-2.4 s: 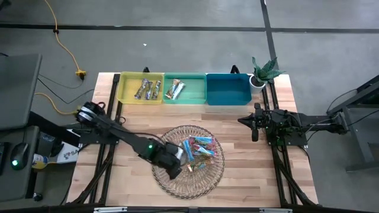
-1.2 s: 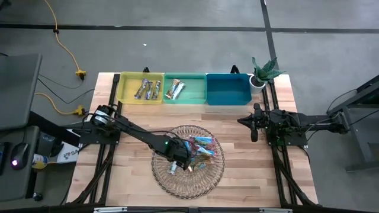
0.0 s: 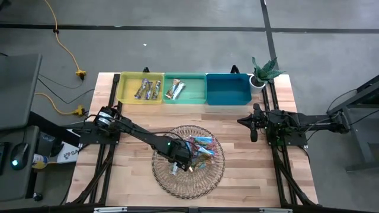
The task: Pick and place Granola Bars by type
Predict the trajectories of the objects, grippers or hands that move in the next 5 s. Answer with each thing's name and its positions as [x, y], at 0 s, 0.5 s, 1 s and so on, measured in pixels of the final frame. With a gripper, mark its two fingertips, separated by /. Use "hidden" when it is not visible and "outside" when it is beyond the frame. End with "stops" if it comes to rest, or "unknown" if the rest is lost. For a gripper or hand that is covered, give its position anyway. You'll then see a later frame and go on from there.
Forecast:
robot's left gripper: [174, 158]/[180, 163] [175, 159]/[178, 162] [174, 158]/[178, 160] [177, 154]/[180, 157] [176, 151]/[179, 154] [175, 153]/[181, 158] [172, 153]/[181, 158] [172, 156]/[181, 161] [174, 158]/[179, 160] stops

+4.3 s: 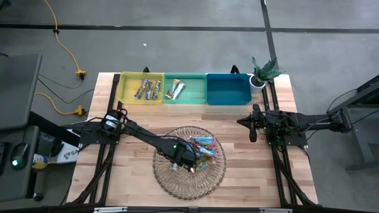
white granola bar: [176, 160] [176, 161] [177, 155] [181, 141] [187, 128] [192, 117] [197, 106] [192, 80] [186, 70] [187, 86] [188, 90]
robot's left gripper: [175, 158]/[179, 161] [174, 159]/[178, 161] [174, 156]/[178, 158] [177, 147]/[181, 150] [187, 132]/[190, 135] [198, 130]/[199, 134] [199, 118]/[198, 121] [194, 77]/[196, 79] [184, 72]/[187, 73] [182, 88]/[186, 89] [182, 91]/[186, 92]

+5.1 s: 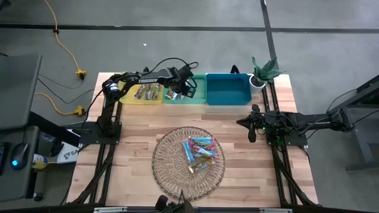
robot's left gripper: [183, 91]/[186, 92] [182, 92]/[189, 95] [184, 82]/[189, 88] [173, 119]/[172, 128] [181, 142]/[173, 150] [184, 150]/[175, 154] [188, 148]/[179, 152] [191, 149]/[182, 153] [192, 150]/[182, 154] [192, 151]/[183, 155] [191, 152]/[186, 155]

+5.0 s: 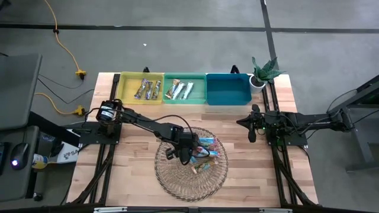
blue granola bar: [192, 152] [194, 151] [200, 153] [195, 155] [193, 142] [199, 101] [192, 62] [181, 66] [183, 83] [184, 90] [184, 92]
blue office chair: hidden [374, 24] [364, 19] [338, 16] [300, 14] [267, 12] [247, 10] [236, 6] [226, 2] hidden hidden
robot's left gripper: [191, 152]/[186, 155] [191, 151]/[188, 153] [197, 153]/[195, 155] [193, 157]/[191, 158] [197, 144]/[195, 145] [203, 105]/[201, 106] [193, 53]/[194, 54] [178, 71]/[180, 71] [180, 84]/[182, 84] [181, 87]/[183, 87] [181, 89]/[187, 91]

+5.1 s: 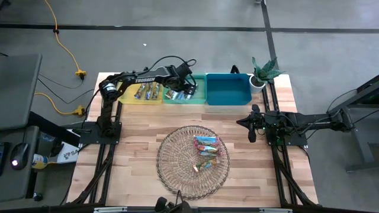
robot's left gripper: [182, 90]/[188, 91] [190, 95]/[195, 97] [196, 107]/[195, 111] [195, 144]/[192, 152] [194, 149]/[193, 159] [201, 155]/[201, 166] [208, 155]/[208, 169] [205, 153]/[206, 166] [204, 154]/[205, 167] [204, 159]/[205, 172] [203, 159]/[204, 172]

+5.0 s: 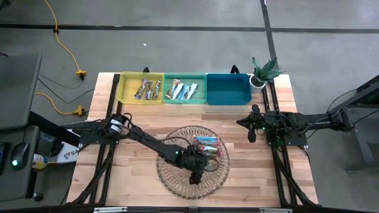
brown and gold granola bar: [205, 164] [206, 164] [206, 164] [207, 165] [206, 166] [208, 165] [214, 161] [198, 109] [186, 79] [173, 50] [176, 65]
robot's left gripper: [203, 158]/[204, 171] [202, 161]/[203, 172] [202, 162]/[203, 170] [202, 164]/[202, 169] [201, 165]/[202, 169] [205, 164]/[205, 168] [206, 159]/[205, 163] [192, 112]/[194, 117] [174, 72]/[178, 74] [171, 56]/[174, 57] [178, 78]/[181, 79]

